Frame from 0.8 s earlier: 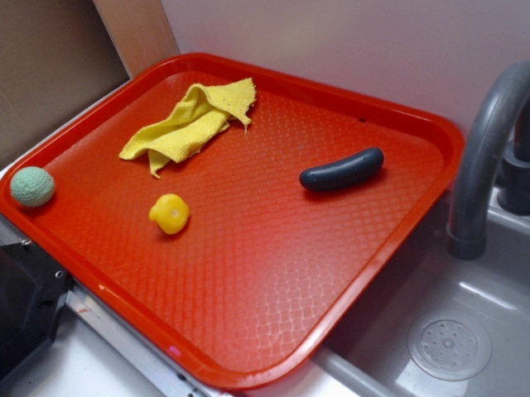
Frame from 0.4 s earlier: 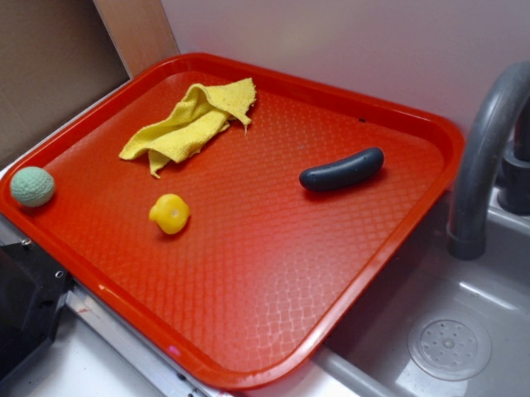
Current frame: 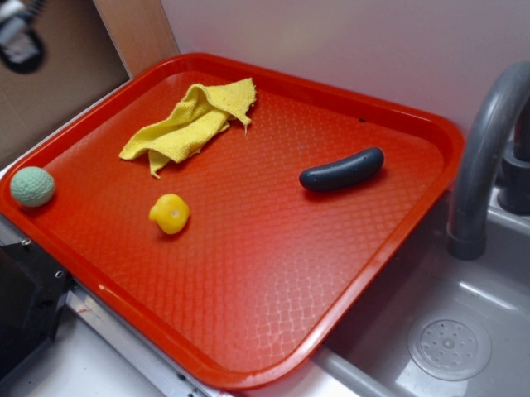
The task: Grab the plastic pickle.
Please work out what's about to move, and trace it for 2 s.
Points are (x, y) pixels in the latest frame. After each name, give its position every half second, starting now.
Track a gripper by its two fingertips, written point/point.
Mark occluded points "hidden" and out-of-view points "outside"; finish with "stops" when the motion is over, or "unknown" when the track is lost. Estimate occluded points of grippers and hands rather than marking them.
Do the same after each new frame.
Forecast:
robot's right gripper: (18, 21)/(44, 46) (178, 56)/(201, 95) (277, 93)/(301, 131) (329, 147)/(348, 192) (348, 163)/(360, 195)

